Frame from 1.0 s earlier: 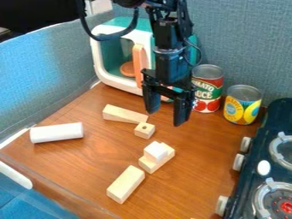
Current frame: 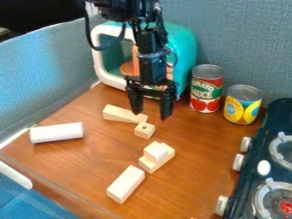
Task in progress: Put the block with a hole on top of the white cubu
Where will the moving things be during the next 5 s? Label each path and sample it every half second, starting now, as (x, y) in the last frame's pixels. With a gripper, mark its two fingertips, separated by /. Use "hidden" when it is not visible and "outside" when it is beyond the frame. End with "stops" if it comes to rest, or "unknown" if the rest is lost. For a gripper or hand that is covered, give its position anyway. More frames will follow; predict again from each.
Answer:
wooden block with a hole: (145, 130) (145, 130) (145, 130) (145, 130) (145, 130) (139, 131) (141, 126) (146, 114) (150, 121) (152, 134) (150, 148)
black robot gripper: (137, 113)/(165, 118) (132, 117)/(159, 124) (124, 115)/(151, 123) (125, 121)/(152, 128) (126, 122)/(154, 128) (124, 128)/(151, 133) (127, 124)/(152, 130) (135, 113)/(155, 120) (140, 118)/(159, 128) (143, 128)/(160, 141) (141, 143)/(157, 155)

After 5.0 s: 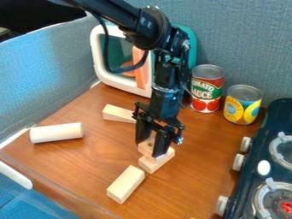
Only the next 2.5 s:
wooden block with a hole: (150, 148) (155, 143) stops
black robot gripper: (141, 143)/(157, 155) (146, 137)/(163, 150) (146, 138)/(165, 152) (145, 140)/(169, 154) (141, 133)/(166, 147) (136, 115)/(164, 130)

